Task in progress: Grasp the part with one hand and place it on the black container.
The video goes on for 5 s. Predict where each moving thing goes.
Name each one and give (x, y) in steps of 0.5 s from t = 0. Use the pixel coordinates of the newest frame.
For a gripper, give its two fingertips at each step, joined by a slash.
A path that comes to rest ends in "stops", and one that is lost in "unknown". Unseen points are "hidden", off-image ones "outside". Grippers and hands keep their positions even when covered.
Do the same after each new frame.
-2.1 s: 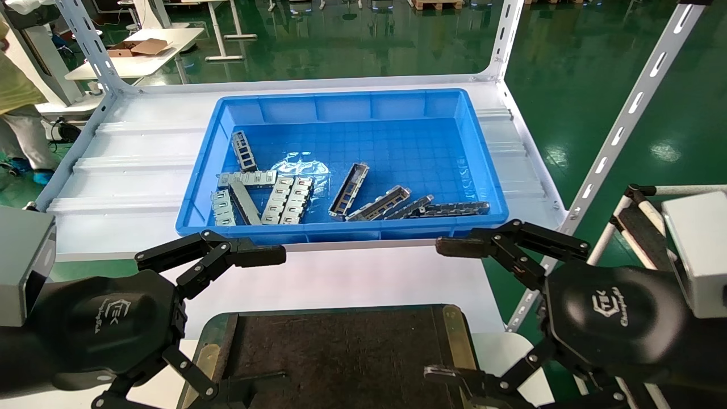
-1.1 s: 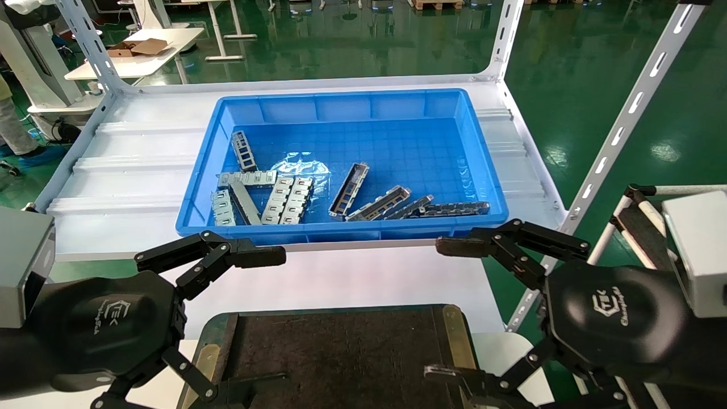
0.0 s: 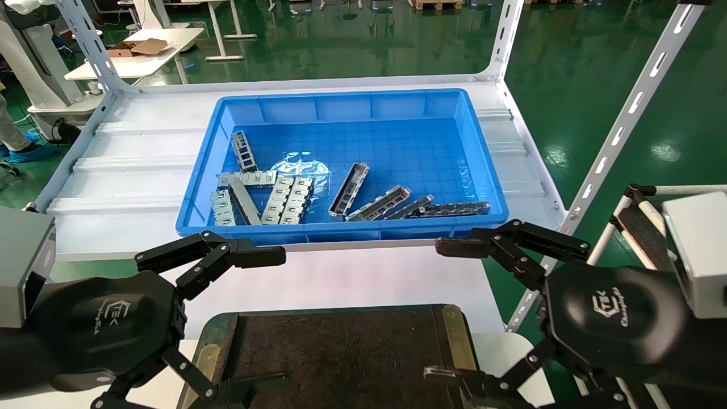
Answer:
perforated metal bracket: (349, 190) (349, 190) (349, 190) (349, 190) (349, 190) (349, 190) (349, 190) (346, 188) (339, 178) (343, 151) (371, 142)
robot's left gripper: (283, 345)/(278, 255) (296, 277)/(280, 211) (338, 194)/(310, 153) (357, 147)/(324, 124) (360, 167)/(328, 147) (357, 173)/(325, 155) (351, 176)/(323, 163) (344, 174)/(329, 168) (338, 160)/(334, 158) (342, 128)/(340, 128) (369, 110)/(367, 109)
robot's right gripper: (468, 359)/(469, 263) (468, 359)/(469, 263) (468, 359)/(469, 263) (468, 359)/(469, 263) (468, 359)/(469, 263) (467, 358)/(469, 264) (460, 348)/(463, 270) (451, 325)/(453, 286) (449, 309)/(449, 300) stops

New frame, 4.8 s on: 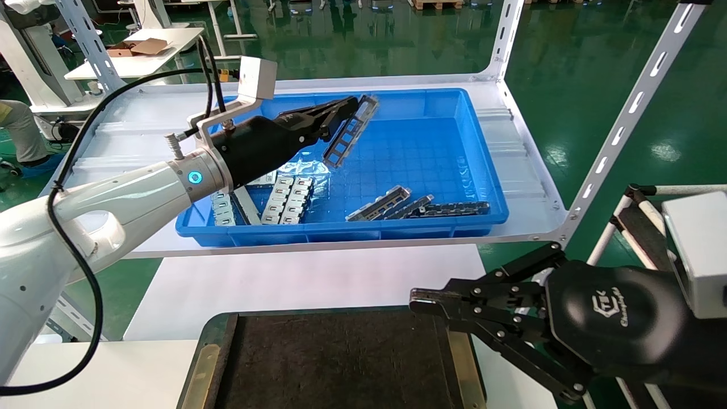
perforated metal bracket: (351, 131) (397, 175) (415, 277) (406, 348) (391, 350) (378, 346) (369, 355) (363, 361) stops
robot's left gripper: (353, 110)/(352, 110) (398, 141)/(396, 140) (415, 243)/(413, 242) (403, 311)/(402, 310) (388, 319)/(386, 319) (369, 323)/(367, 323) (359, 334)/(358, 335) (352, 342)/(351, 343) (354, 341)/(351, 342) (369, 333)/(356, 336) (374, 341)/(349, 334)
robot's right gripper: (449, 307)/(449, 302) (449, 307)/(449, 302) (449, 307)/(449, 302) (449, 307)/(449, 302) (449, 307)/(449, 302) (449, 307)/(449, 302) (449, 307)/(449, 302) (449, 307)/(449, 302) (449, 308)/(449, 301) (450, 322)/(452, 289) (458, 344)/(461, 272)

